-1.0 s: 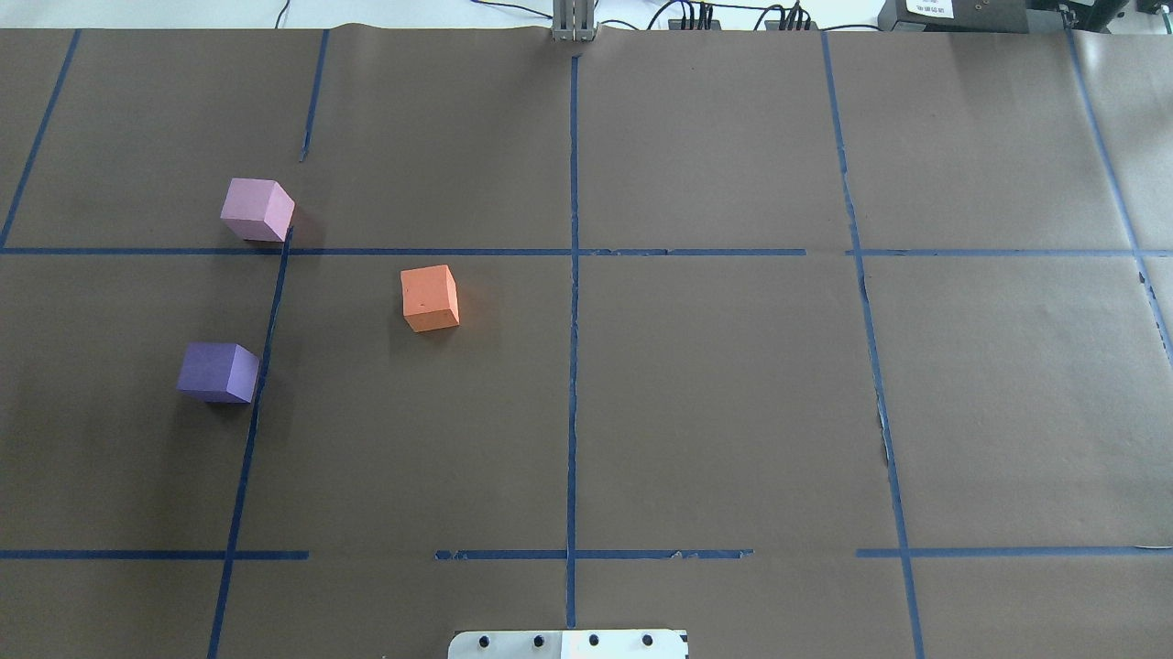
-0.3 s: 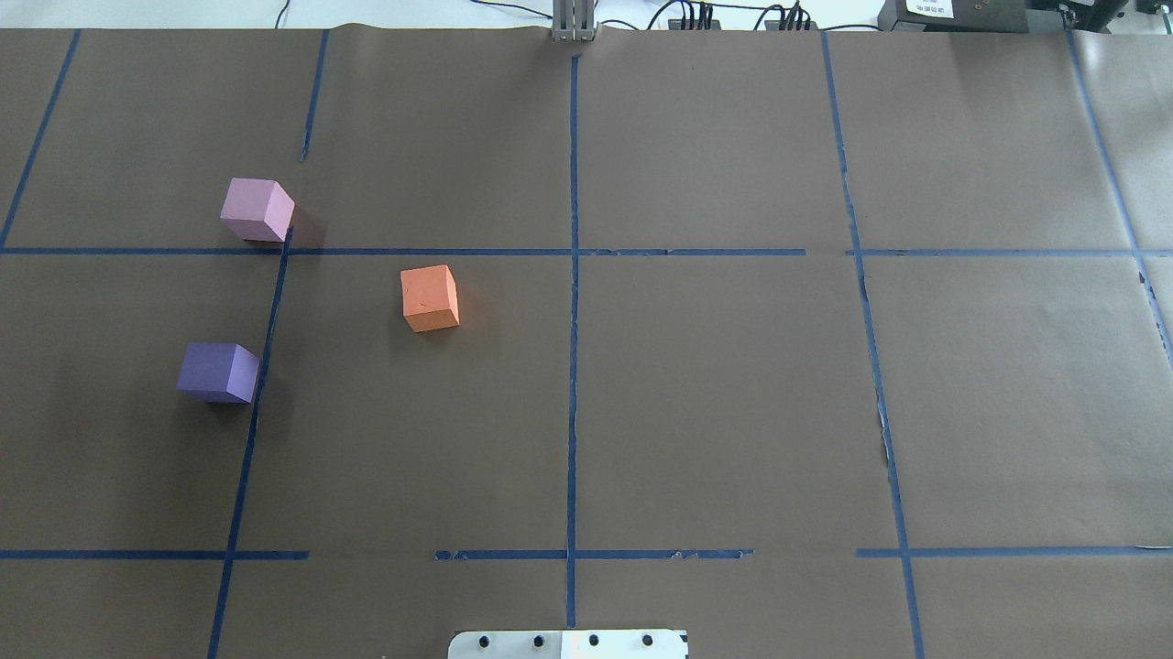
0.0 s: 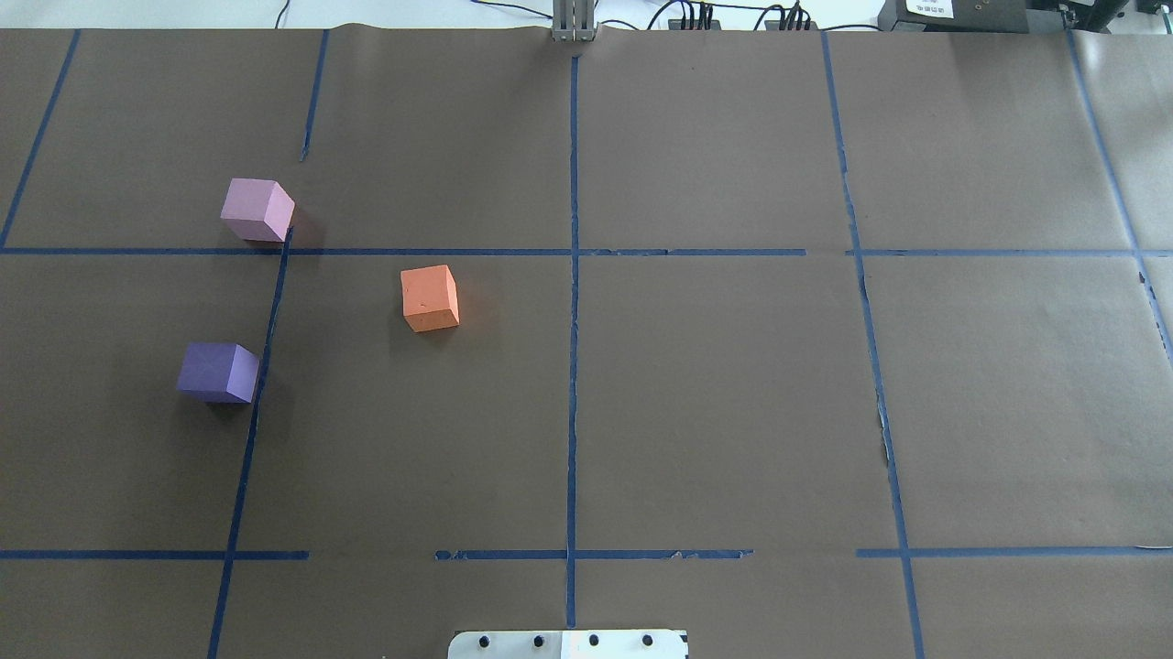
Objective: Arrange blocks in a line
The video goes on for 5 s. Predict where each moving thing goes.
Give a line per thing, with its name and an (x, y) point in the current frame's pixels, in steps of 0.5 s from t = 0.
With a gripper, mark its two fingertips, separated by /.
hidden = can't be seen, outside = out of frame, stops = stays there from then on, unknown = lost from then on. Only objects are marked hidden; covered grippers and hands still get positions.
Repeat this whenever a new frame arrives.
orange cube: (429, 298) (429, 298) (429, 298) (429, 298) (429, 298) (428, 298) (425, 298) (303, 275) (226, 286) stops
black robot gripper: outside (167, 181)/(240, 179) (271, 214)/(345, 206) (350, 244)/(427, 232) (384, 293)/(456, 278) (391, 306)/(457, 293) (398, 304)/(451, 293) (275, 276)/(331, 276) (186, 277)/(243, 281) (150, 248)/(215, 252) (114, 220)/(187, 223)

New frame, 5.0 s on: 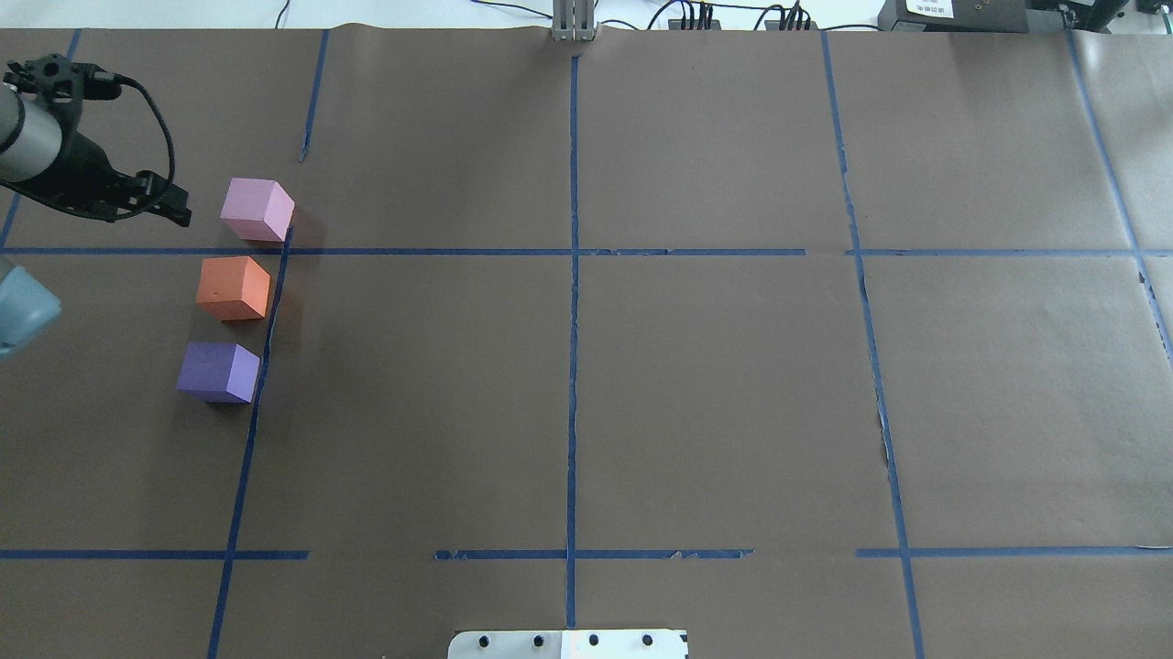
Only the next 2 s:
black robot gripper: (114, 220)/(187, 223) (14, 229)/(39, 231) outside outside outside

